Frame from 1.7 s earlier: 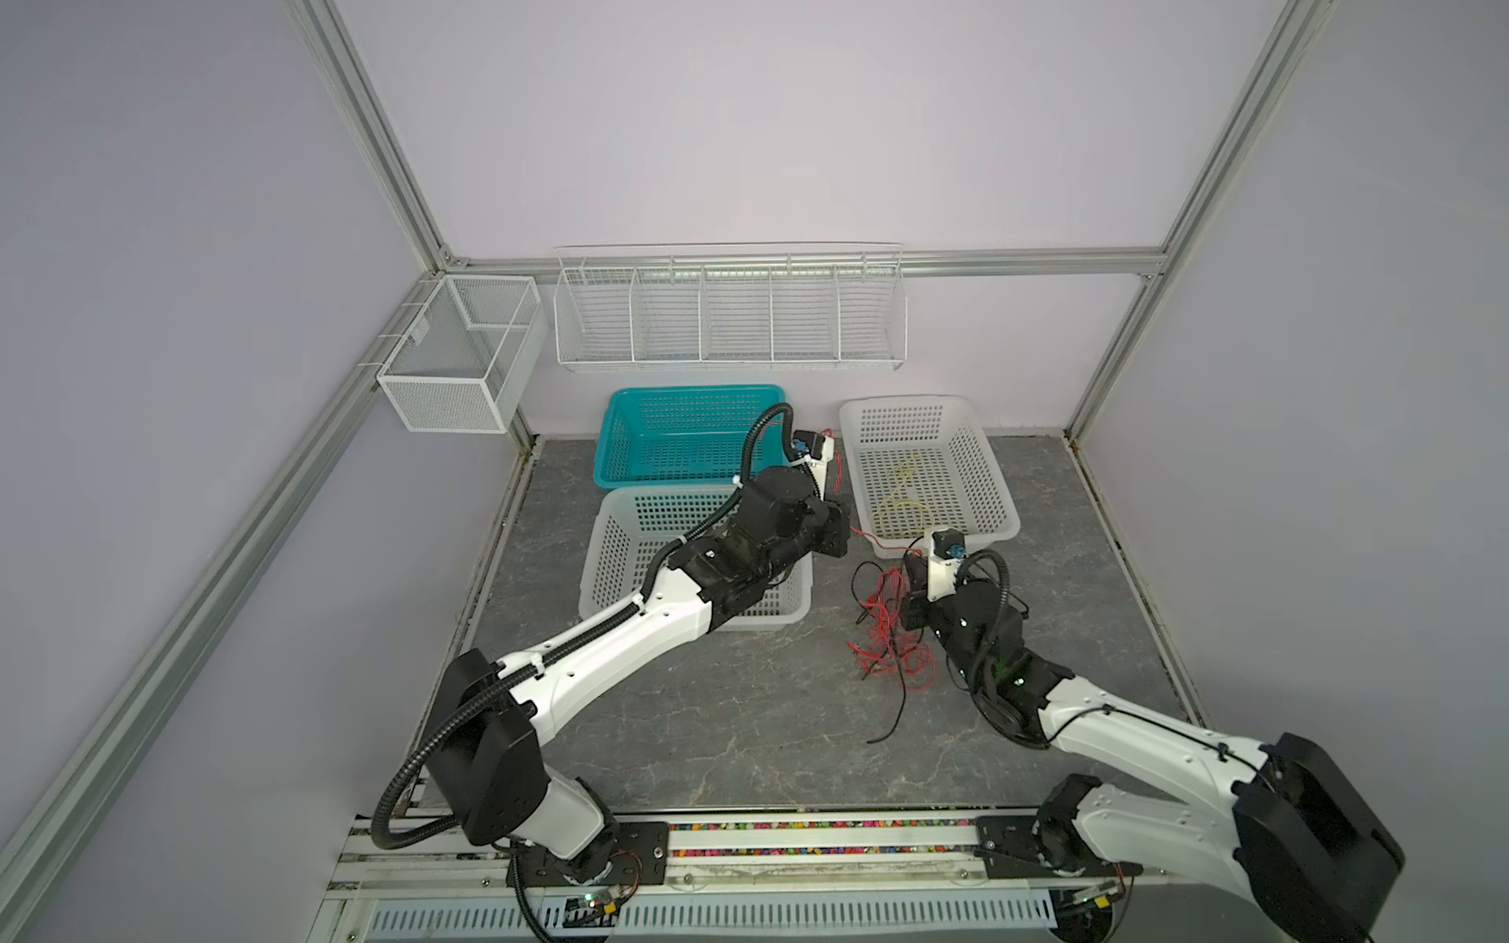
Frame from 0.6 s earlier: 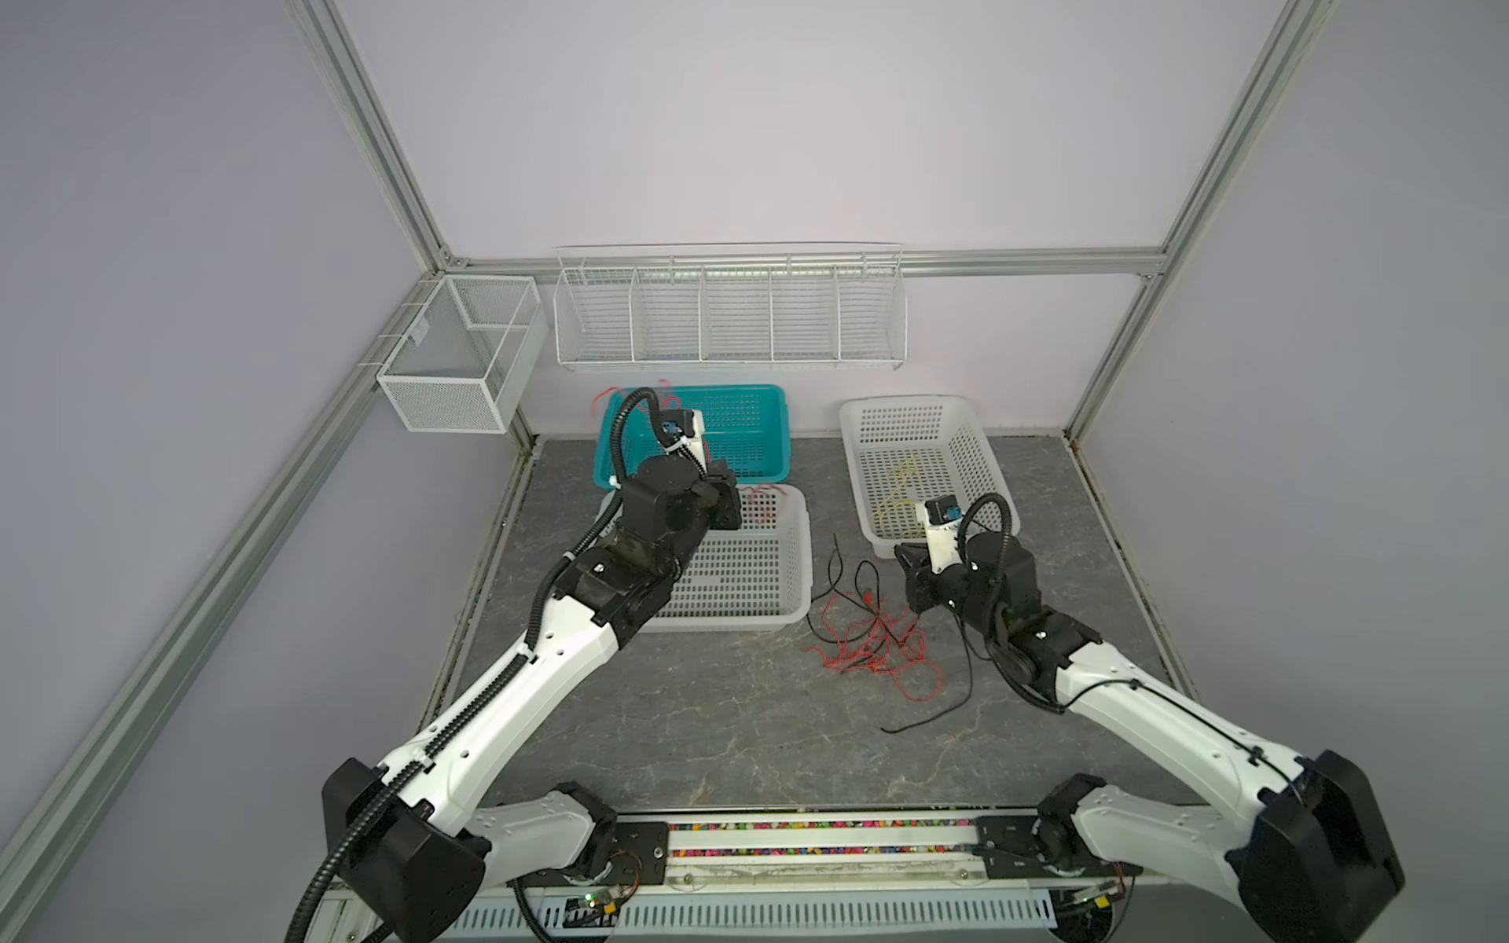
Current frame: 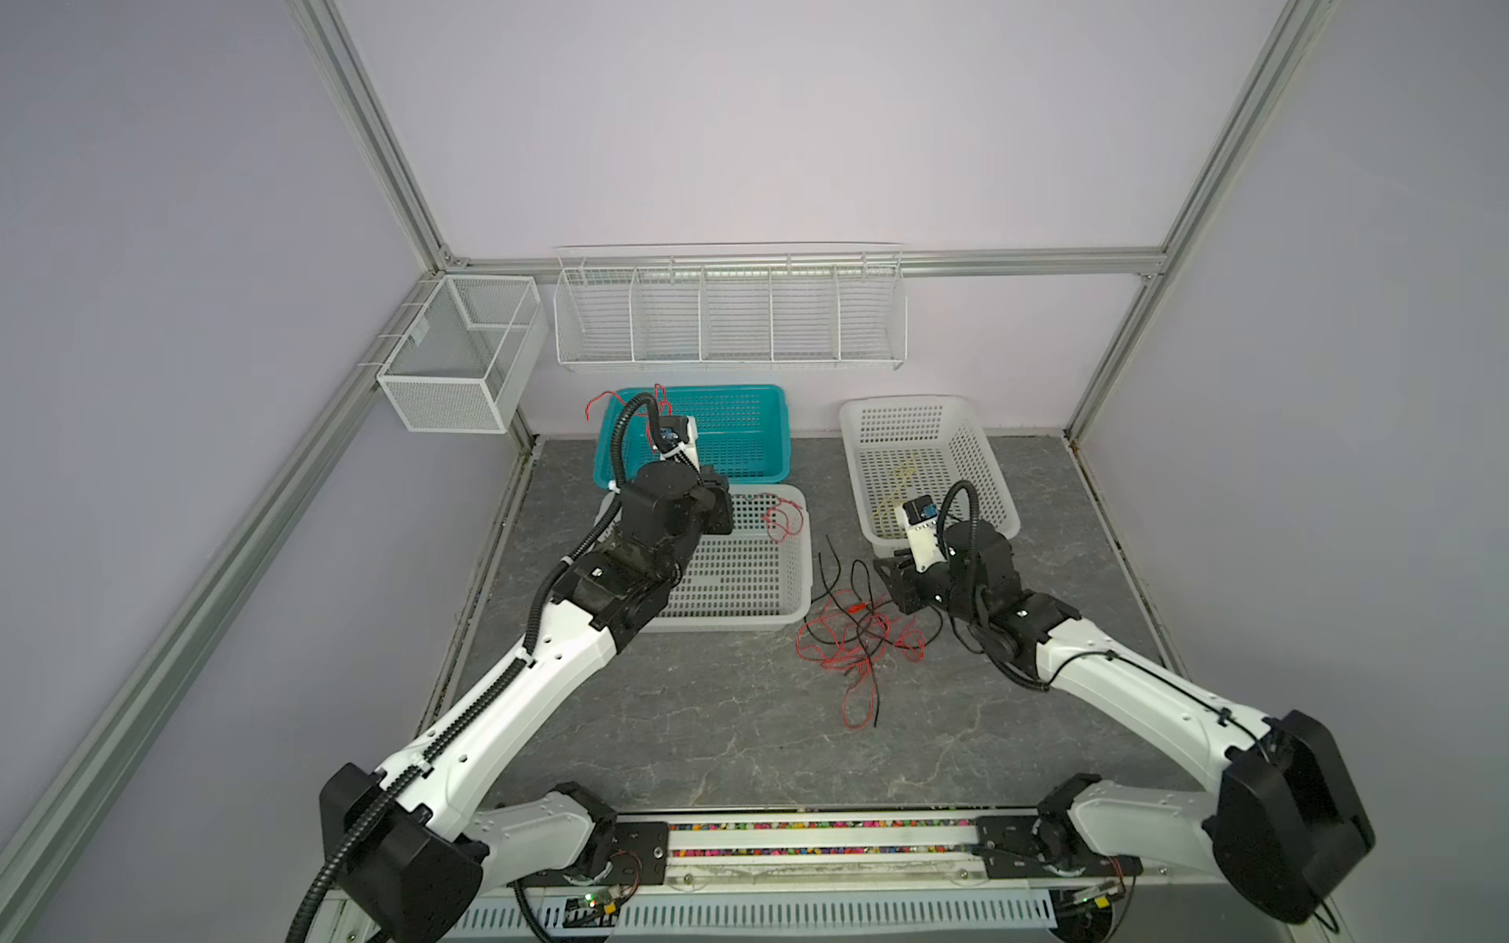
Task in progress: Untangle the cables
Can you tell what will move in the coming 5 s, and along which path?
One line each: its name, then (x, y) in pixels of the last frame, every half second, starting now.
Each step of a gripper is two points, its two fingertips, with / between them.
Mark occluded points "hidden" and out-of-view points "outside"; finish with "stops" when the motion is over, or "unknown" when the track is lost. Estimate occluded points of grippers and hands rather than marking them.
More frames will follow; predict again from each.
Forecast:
thin red cable: (693, 472) (703, 512) (713, 552) (717, 566) stops
black cable: (868, 606) (868, 606) (868, 606) (868, 606) (868, 606) (876, 596) (887, 581) (893, 578) (887, 578) (874, 576) (867, 502)
robot's left gripper: (707, 470)/(710, 470) (703, 538)/(705, 538) (710, 582)/(713, 582) (714, 587)/(728, 589) (688, 550)/(745, 556) (680, 543)/(740, 547) (711, 525)/(771, 542) (783, 516)/(837, 554) (820, 515)/(870, 557) (853, 503)/(869, 518) (864, 454)/(866, 455)
robot's right gripper: (875, 564)/(895, 555) (873, 568)/(894, 559) (873, 570)/(894, 561) (868, 578)/(895, 569) (853, 575)/(882, 568) (858, 572)/(862, 571) (872, 524)/(875, 523) (891, 514)/(893, 512) (874, 527)/(876, 526) (861, 539)/(863, 536) (863, 549)/(894, 528)

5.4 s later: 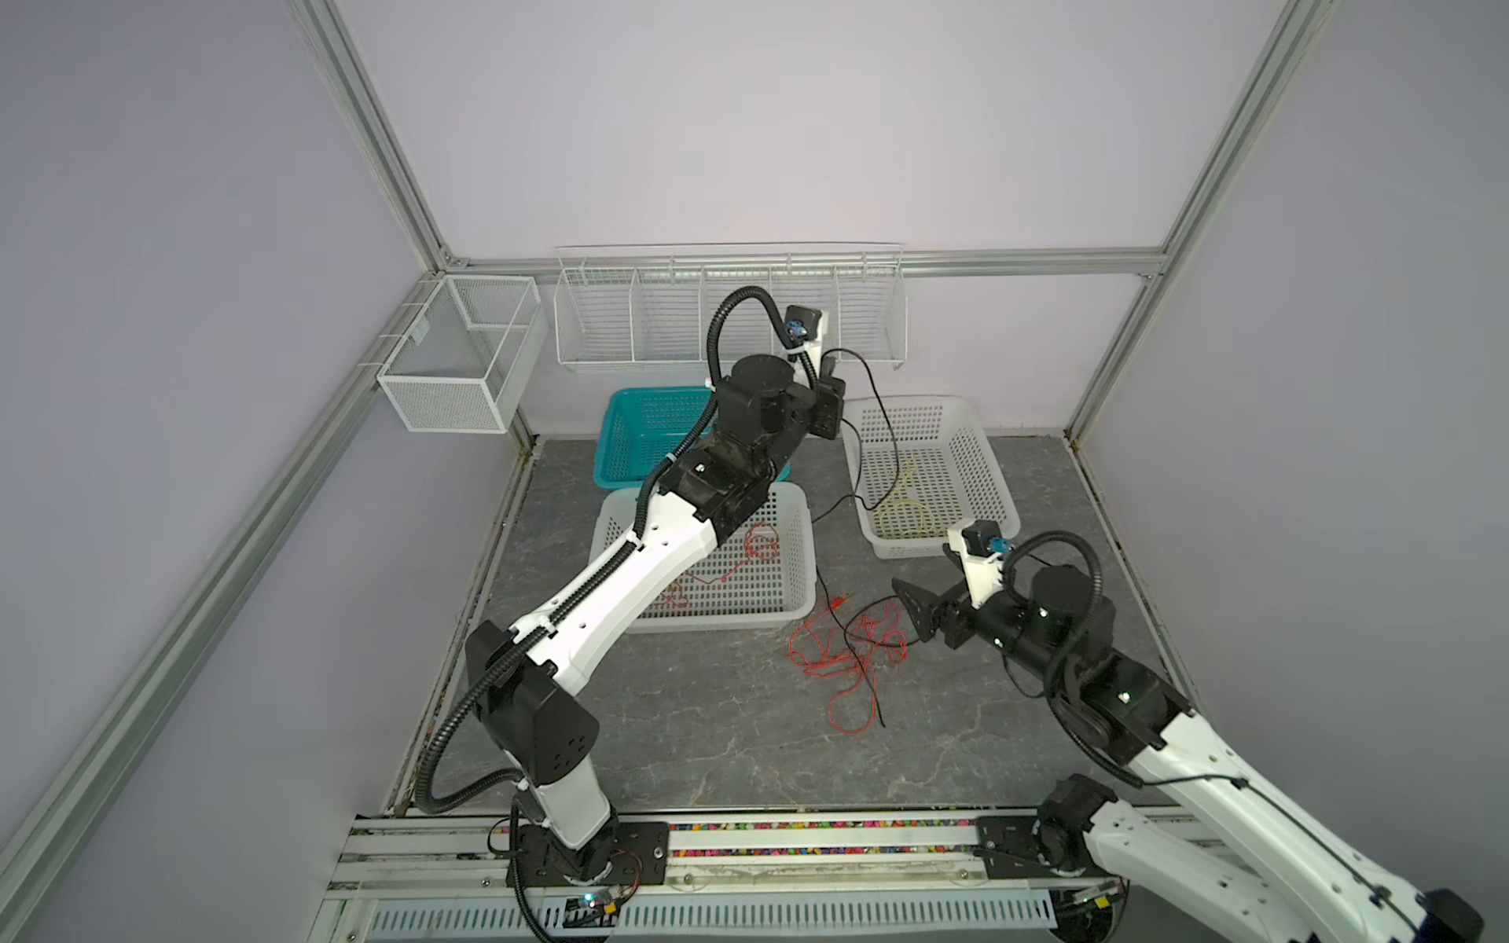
black cable: (863, 441) (783, 415) (758, 431) (730, 443) (706, 447) stops
black cable: (863, 637) (863, 637) (863, 637) (863, 637) (863, 637) (863, 637) (864, 635) (873, 627) (899, 600) (900, 592) (881, 601)
robot's left gripper: (829, 362)/(832, 362) (746, 331)/(748, 331) (742, 408)/(744, 408) (677, 434)/(696, 430) (681, 449)/(716, 444) (744, 456)/(782, 458) (749, 447)/(788, 450) (744, 456)/(789, 460) (796, 466)/(852, 491) (830, 488)/(878, 529) (851, 504)/(887, 551)
robot's right gripper: (894, 581)/(943, 548) (903, 592)/(954, 561) (894, 602)/(944, 572) (878, 616)/(928, 591) (884, 594)/(935, 581) (916, 612)/(954, 609) (920, 617)/(942, 616) (934, 609)/(936, 609) (957, 550)/(959, 549) (940, 540)/(942, 539) (911, 546)/(913, 544)

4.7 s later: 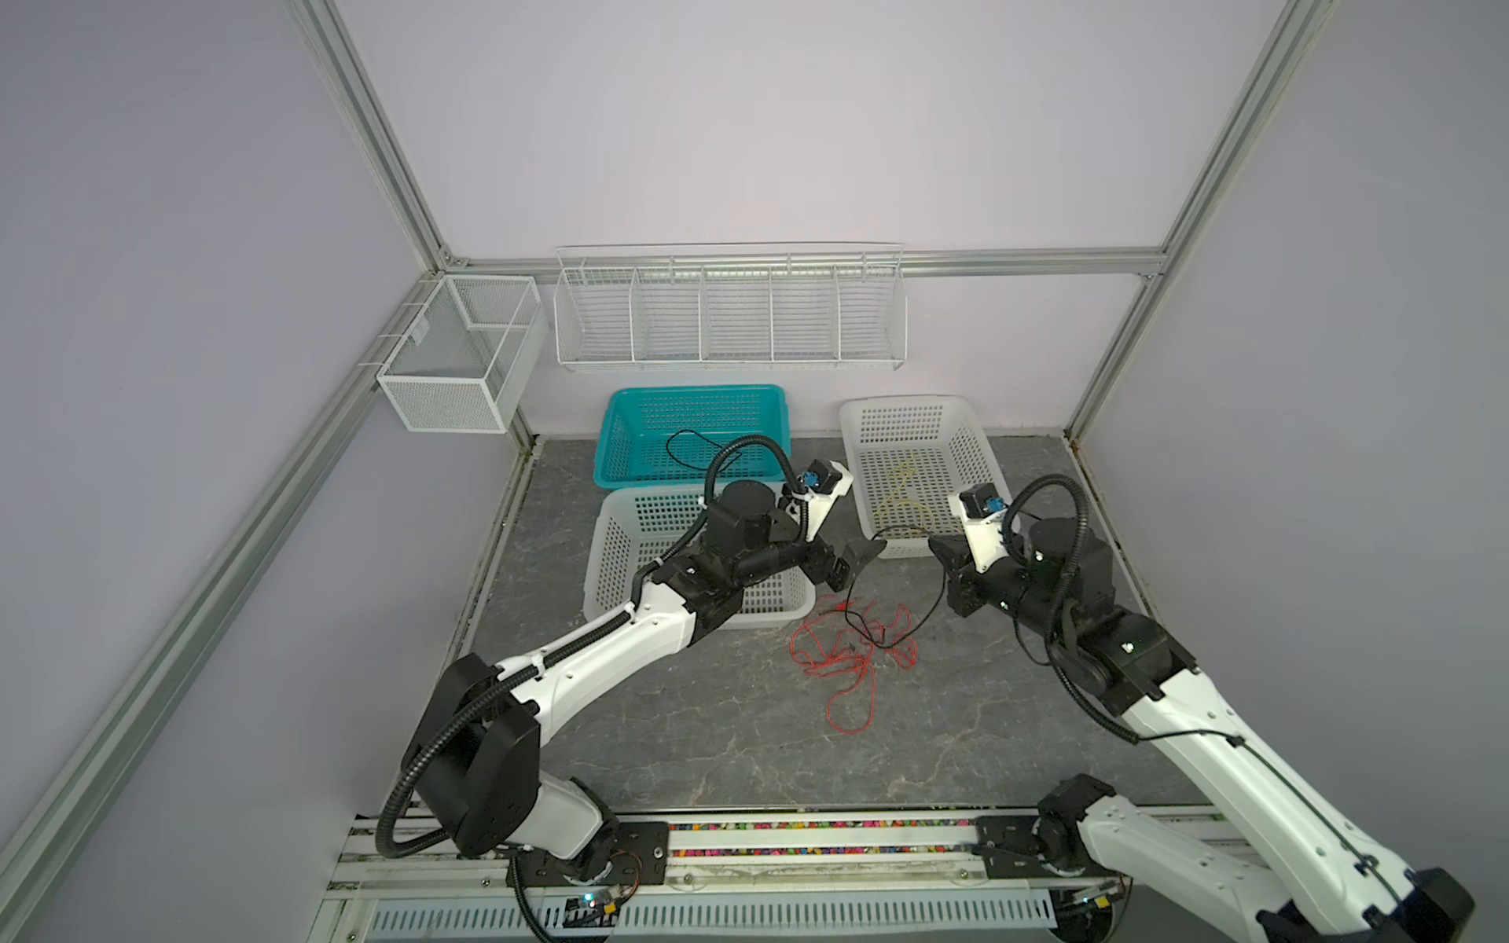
thin red cable: (712, 568) (712, 568) (712, 568) (712, 568) (712, 568) (712, 568) (712, 568) (712, 568) (712, 568) (716, 591) (719, 613)
black cable: (894, 596) (872, 604) (865, 577) (860, 521) (823, 434) (755, 409) (724, 455) (705, 477) (700, 480) (694, 497) (688, 515)
white perforated basket: (700, 554) (700, 554) (700, 554) (700, 554) (700, 554) (700, 554) (700, 554) (700, 554) (700, 554) (705, 574) (710, 594)
robot's left gripper: (840, 498)/(883, 544) (859, 516)/(885, 552) (871, 531)/(873, 533) (861, 461)/(863, 463) (814, 362)/(816, 363) (747, 349)/(749, 349) (710, 410)/(712, 410) (670, 414)/(672, 414) (654, 423)/(678, 413) (674, 500)/(700, 492) (676, 497)/(705, 491)
robot's right gripper: (930, 542)/(932, 541) (906, 545)/(908, 543) (893, 545)/(895, 543) (913, 546)/(959, 528) (952, 563)/(1010, 554) (942, 576)/(997, 567) (931, 583)/(985, 573) (922, 589)/(974, 578) stops

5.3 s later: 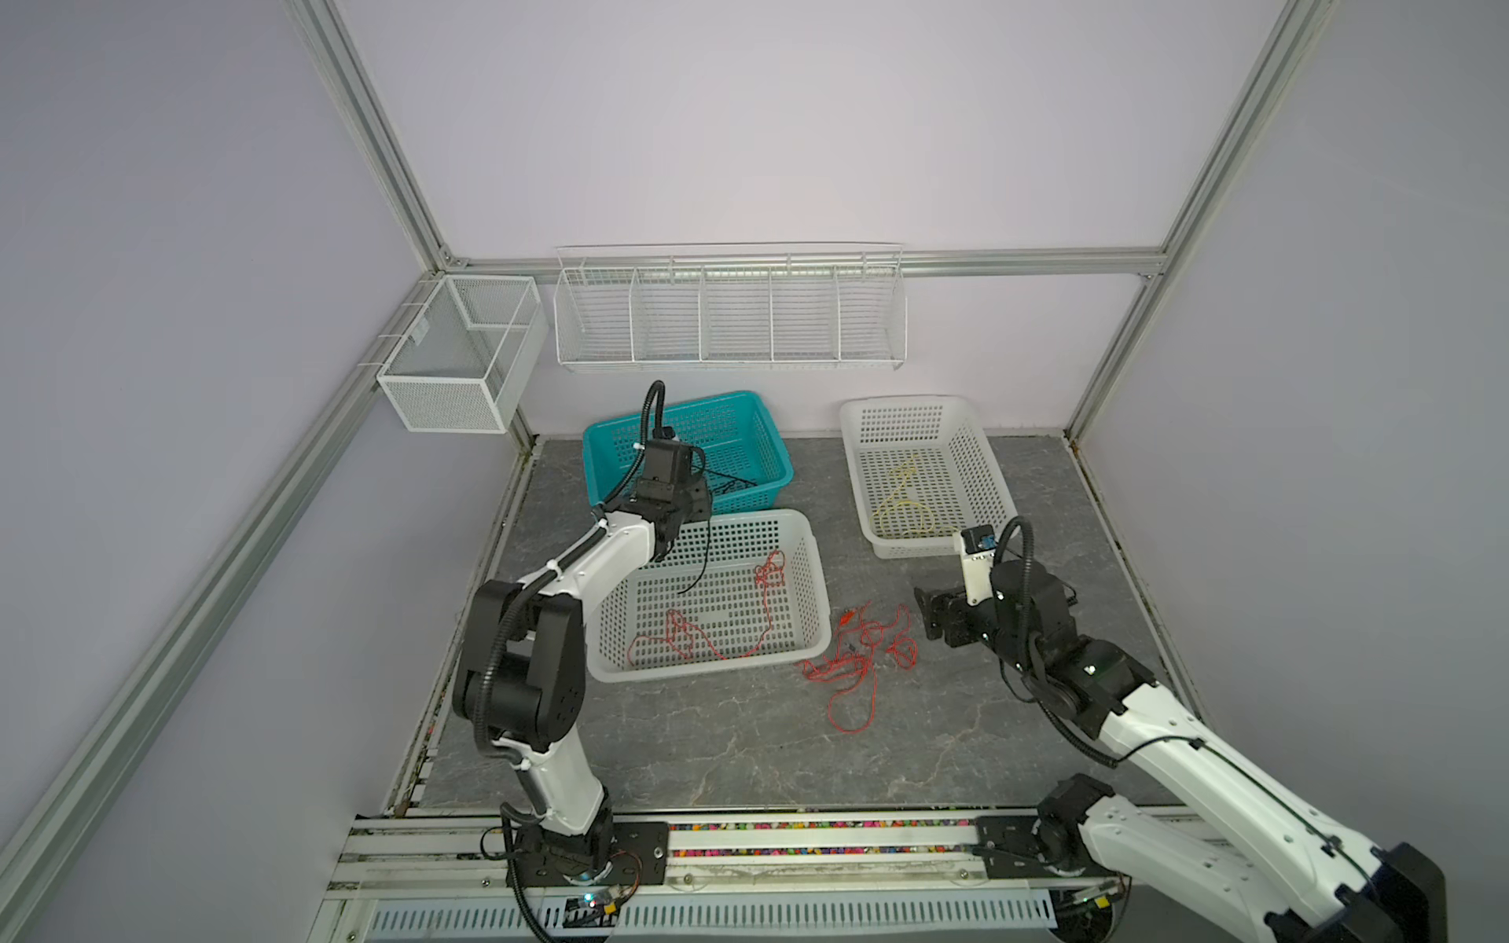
black cable: (688, 516) (688, 516) (688, 516) (692, 503) (689, 476) (676, 480) stops
robot's left gripper: (671, 498)/(703, 493) (685, 539)/(718, 541) (699, 559)/(713, 561) (702, 538)/(704, 538) (667, 446)/(669, 446) (656, 476)/(671, 476) (651, 467)/(685, 465) (722, 487)/(760, 493) (799, 542)/(836, 558) stops
robot's right gripper: (917, 591)/(968, 579) (913, 589)/(964, 576) (911, 591)/(962, 577) (906, 592)/(956, 579) (903, 593)/(953, 580) (896, 592)/(946, 578) (890, 600)/(940, 586) (893, 615)/(943, 604) (907, 647)/(957, 640) (891, 647)/(926, 643) (911, 632)/(913, 632)

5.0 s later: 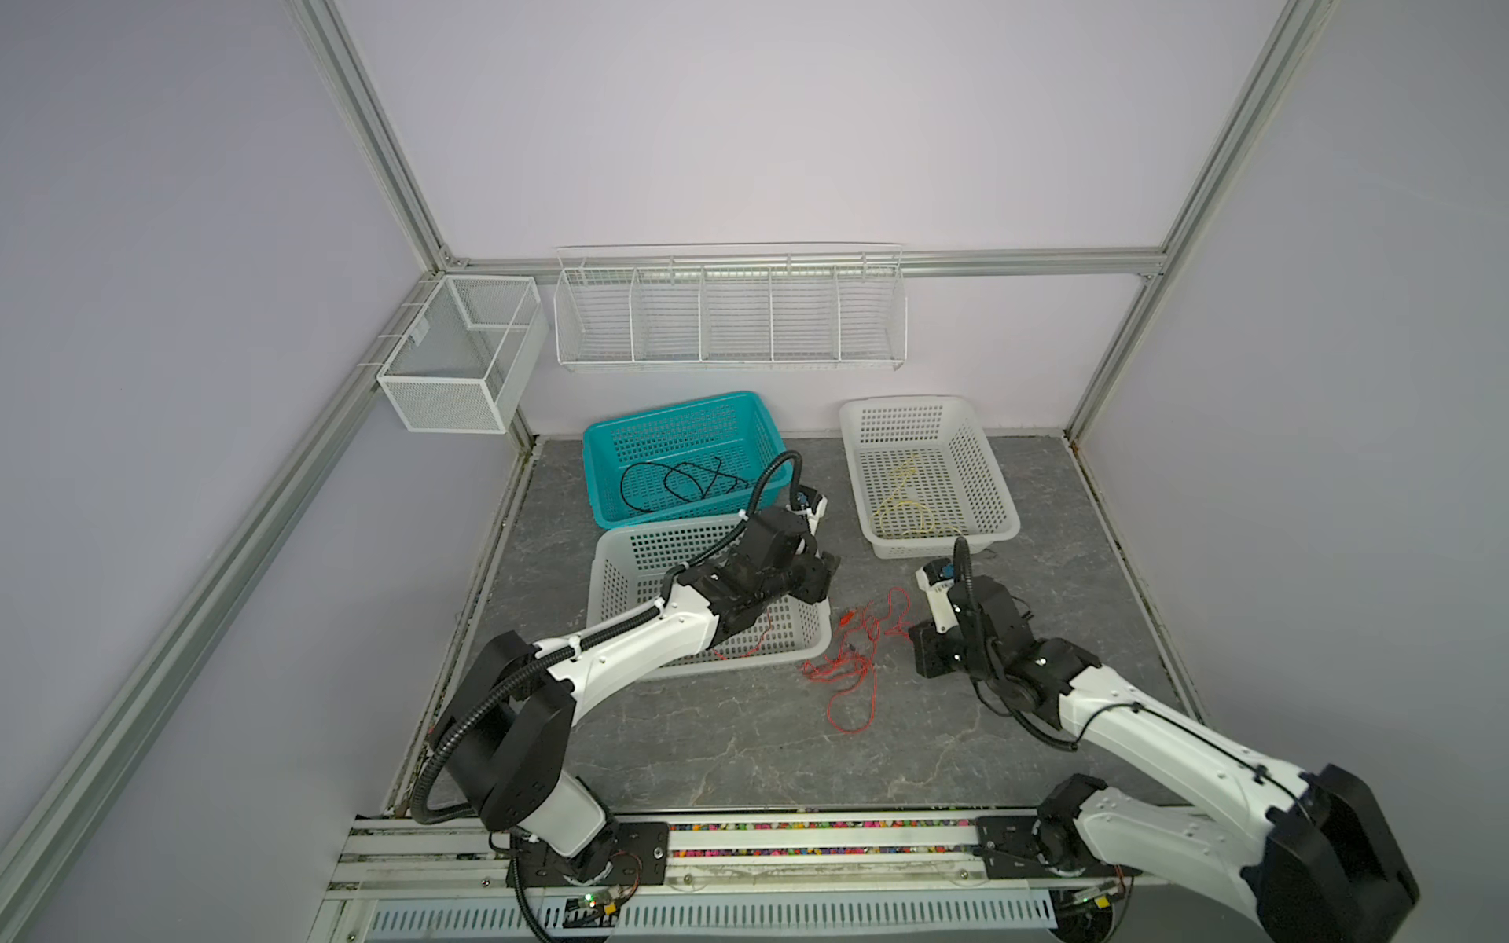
thin red cable: (853, 644) (896, 615) (893, 593) (876, 596) (865, 587) (854, 570) (850, 568) (852, 565) (851, 559) (845, 555) (809, 516)
thin red cable: (879, 632) (912, 592) (904, 575) (891, 579) (882, 576) (872, 577) (866, 582) (868, 580) (868, 576) (868, 573) (887, 599)
thin red cable: (842, 686) (900, 669) stops
robot's left gripper: (801, 546)/(837, 561) (810, 535)/(847, 553) (827, 525)/(871, 560) (844, 528)/(887, 571) (856, 513)/(893, 543) (870, 508)/(873, 510) (867, 514)/(869, 515) (873, 513)/(874, 514) (871, 509)/(873, 509) (863, 508)/(865, 509) (808, 475)/(810, 475)
robot's right gripper: (911, 632)/(913, 632) (951, 586)/(953, 585) (930, 568)/(933, 567) (912, 567)/(914, 566) (898, 569)/(899, 567) (897, 565)/(909, 556) (901, 610)/(937, 594) (852, 596)/(883, 577) (841, 586)/(866, 570) (843, 580)/(845, 579) (895, 607)/(897, 606)

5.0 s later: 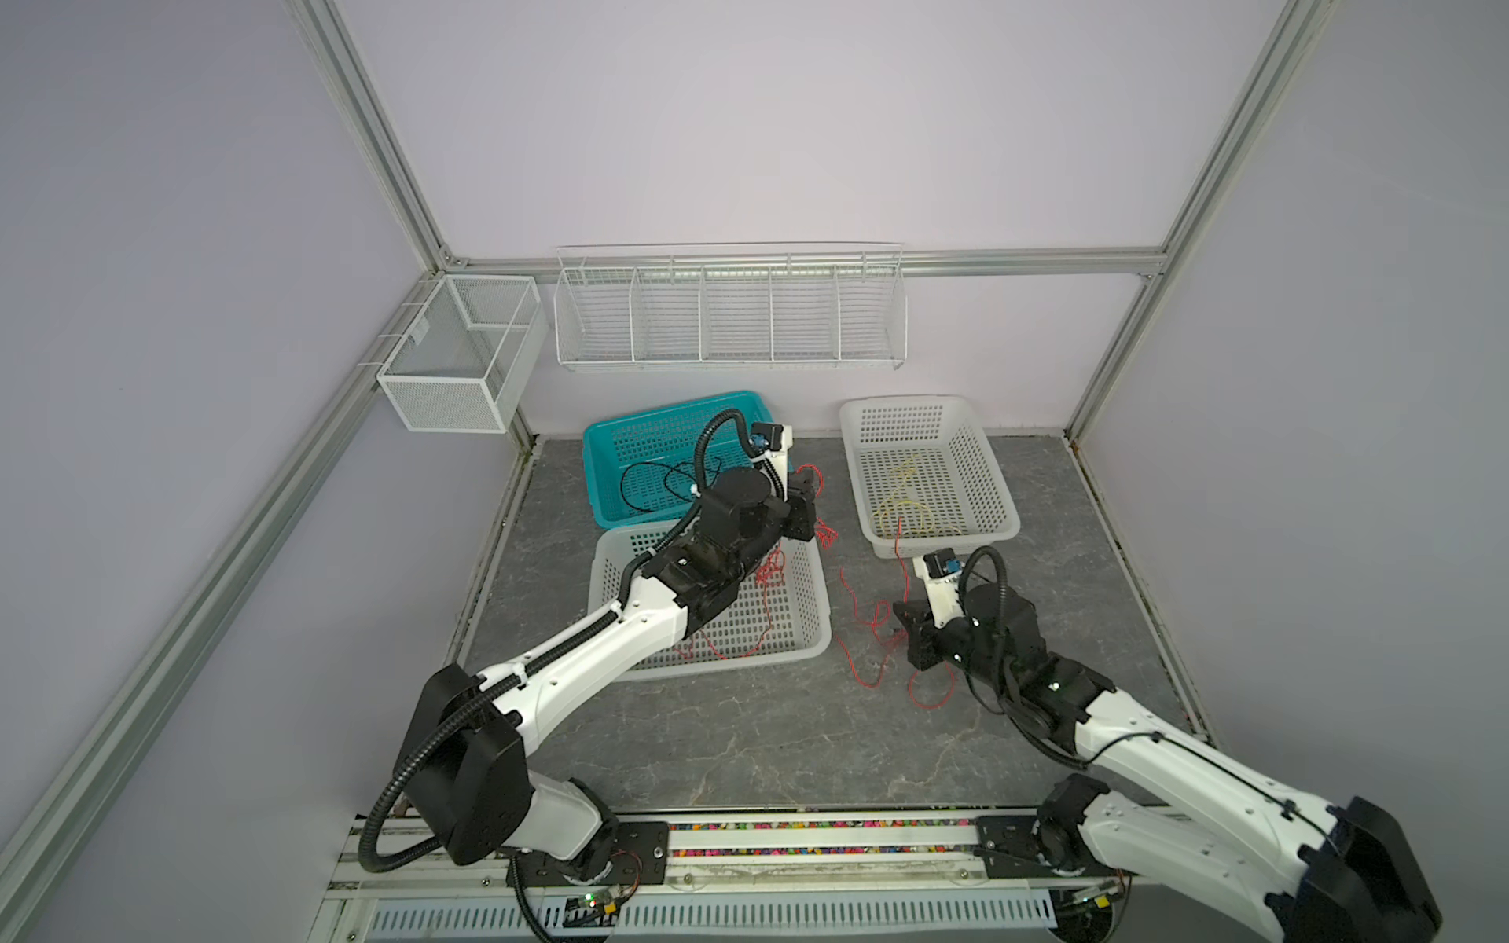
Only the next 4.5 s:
thin red cable: (809, 516) (772, 547) (762, 576) (763, 591) stops
thin red cable: (887, 599) (924, 592) (919, 570) (900, 558) (867, 561) (818, 581) (769, 602) (748, 616) stops
robot's left gripper: (808, 475)/(810, 475) (755, 479)/(757, 479) (733, 535)/(735, 535) (707, 561)/(735, 561) (690, 548)/(753, 550) (672, 539)/(737, 540) (676, 541)/(741, 545) (706, 545)/(767, 555) (732, 545)/(790, 559) (718, 541)/(777, 549)
robot's right gripper: (895, 607)/(897, 606) (937, 605)/(940, 604) (935, 586)/(937, 585) (912, 581)/(914, 580) (869, 562)/(871, 560) (769, 571)/(771, 569) (743, 586)/(762, 573) (797, 555)/(836, 536) (878, 605)/(917, 594) (907, 641)/(931, 637)

